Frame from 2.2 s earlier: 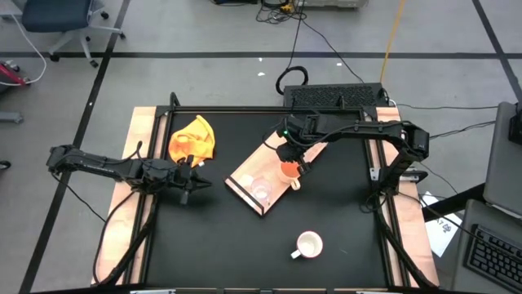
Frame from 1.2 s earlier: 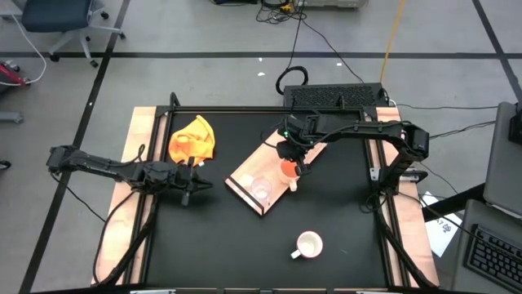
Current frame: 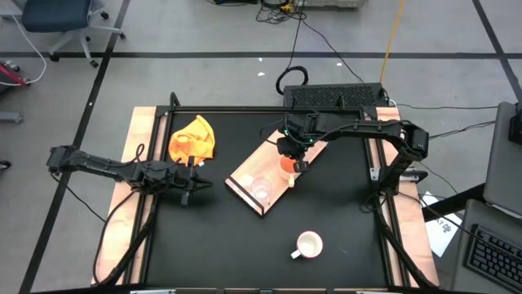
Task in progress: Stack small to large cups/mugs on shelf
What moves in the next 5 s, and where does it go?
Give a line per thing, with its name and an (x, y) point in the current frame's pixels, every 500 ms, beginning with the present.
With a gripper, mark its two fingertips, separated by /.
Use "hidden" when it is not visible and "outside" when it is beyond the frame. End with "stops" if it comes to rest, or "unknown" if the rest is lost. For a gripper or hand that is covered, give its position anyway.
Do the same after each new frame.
right gripper: (292, 157)/(290, 161) (294, 156)/(288, 160) (295, 155)/(286, 159) (296, 154)/(286, 158) (301, 151)/(292, 154) (310, 159)/(307, 162) (316, 162)/(314, 164) (324, 163)/(323, 165) (332, 163)/(332, 165) (337, 171)/(337, 173) (335, 177)/(335, 179)

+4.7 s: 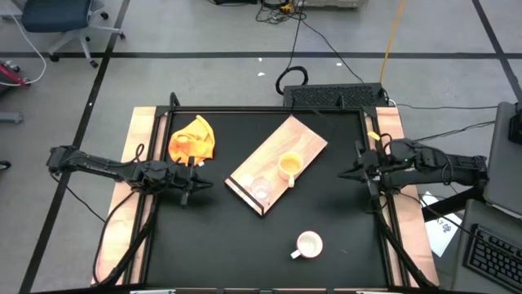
left gripper: (213, 185)/(213, 184) (213, 185)/(213, 184) (213, 185)/(213, 184) (210, 169)/(210, 168) (207, 153)/(207, 152) (218, 139)/(218, 137) (233, 125)/(233, 123) (248, 113)/(248, 112) (261, 113)/(261, 111) (274, 112)/(274, 111) (285, 112)/(285, 111)
right gripper: (337, 175)/(337, 176) (334, 179)/(334, 180) (331, 180)/(331, 182) stops

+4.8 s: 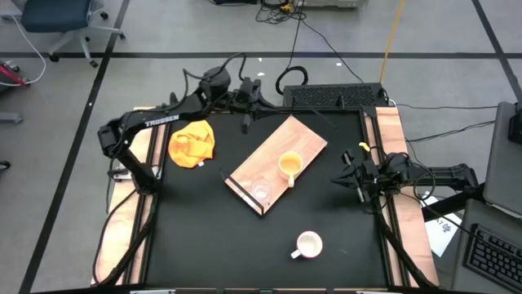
left gripper: (281, 112)/(281, 110) (290, 113)/(290, 111) (299, 114)/(300, 113) (295, 127)/(296, 125) (286, 132)/(289, 131) (283, 139)/(288, 138) (282, 147)/(287, 146) (281, 152)/(287, 151) (282, 155)/(289, 154) (282, 158)/(290, 158) (279, 160)/(289, 161)

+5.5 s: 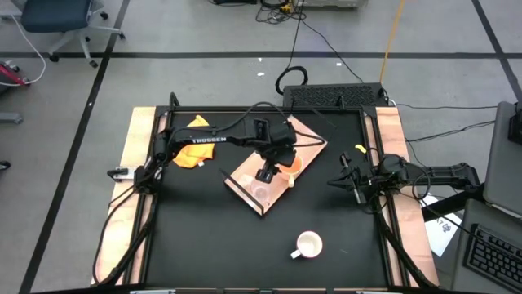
left gripper: (277, 162)/(287, 165) (277, 163)/(288, 167) (277, 166)/(289, 170) (277, 167)/(288, 171) (277, 168)/(288, 172) (277, 168)/(285, 171) (277, 168)/(281, 170) (276, 168)/(280, 169) (275, 169)/(279, 170) (274, 170)/(278, 171) (273, 173)/(277, 174)

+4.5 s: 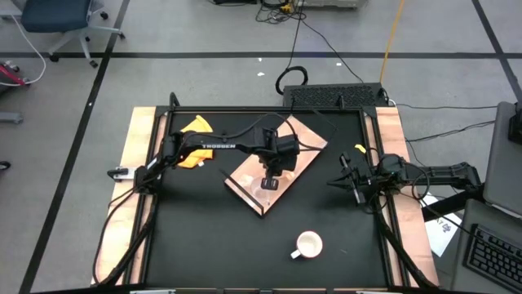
left gripper: (274, 170)/(278, 171) (273, 173)/(277, 174) (272, 175)/(276, 177) (272, 176)/(276, 178) (271, 176)/(277, 178) (269, 176)/(278, 178) (268, 174)/(279, 176) (267, 169)/(280, 172) (257, 160)/(270, 164) stops

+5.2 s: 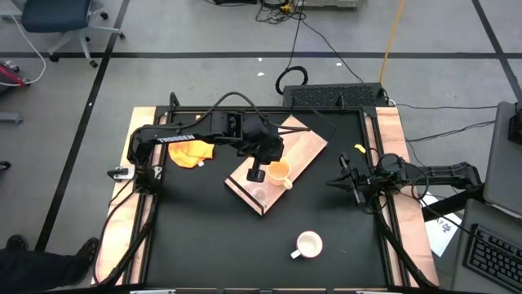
left gripper: (256, 159)/(269, 163) (257, 169)/(269, 170) (254, 170)/(264, 167) (243, 160)/(248, 156) (228, 158)/(229, 154) (222, 160)/(222, 157) (215, 162)/(215, 159) (211, 164)/(210, 162) (211, 167)/(210, 165) stops

